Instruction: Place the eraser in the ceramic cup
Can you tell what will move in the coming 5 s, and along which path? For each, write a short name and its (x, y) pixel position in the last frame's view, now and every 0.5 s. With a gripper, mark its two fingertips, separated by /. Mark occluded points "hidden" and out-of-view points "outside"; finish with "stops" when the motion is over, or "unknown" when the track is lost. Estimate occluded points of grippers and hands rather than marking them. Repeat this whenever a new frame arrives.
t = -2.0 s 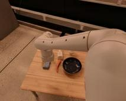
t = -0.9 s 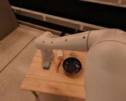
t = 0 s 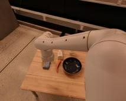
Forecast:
robot's right gripper: (43, 66)/(56, 65) (43, 61)/(55, 60) (42, 50)/(54, 49) (41, 49)/(54, 48) (45, 43)/(57, 43) (44, 44)/(55, 43) (46, 44)/(55, 43) (46, 43)/(56, 42) (47, 42)/(56, 42) (44, 45)/(53, 44) (45, 49)/(53, 47)

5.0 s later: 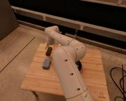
black eraser: (49, 51) (49, 51) (49, 51) (49, 52) (48, 53) (48, 53) (48, 53) (48, 52) (48, 48) (45, 43) (46, 43)
robot's right gripper: (45, 49)/(53, 47) (44, 49)/(52, 47) (44, 50)/(52, 49) (45, 51)/(51, 50) (48, 51)/(49, 51) (48, 51)/(49, 51) (48, 51)/(49, 51) (48, 50)/(49, 50) (49, 47)/(50, 47) (47, 41)/(47, 41) (45, 39)/(46, 39)

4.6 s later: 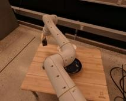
black eraser: (44, 41) (47, 44) (50, 46) (52, 48) (53, 51) (52, 50) (51, 50) (51, 50) (51, 50) (52, 49) (53, 50)
robot's right gripper: (46, 40)/(46, 40) (45, 39)/(46, 39) (45, 37)/(46, 37) (54, 47)/(54, 47) (54, 50)/(55, 50) (52, 49)/(53, 49) (52, 49)/(53, 49) (52, 49)/(52, 49) (52, 48)/(52, 48) (54, 48)/(54, 48) (54, 48)/(54, 48)

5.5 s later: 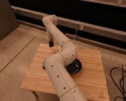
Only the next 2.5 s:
black eraser: (51, 42) (45, 35) (47, 36) (48, 36) (50, 37) (54, 38)
robot's right gripper: (53, 42)/(53, 42) (47, 33)/(48, 33) (50, 39)/(51, 39) (49, 35)/(50, 35) (51, 35)/(52, 35) (55, 35)/(55, 35)

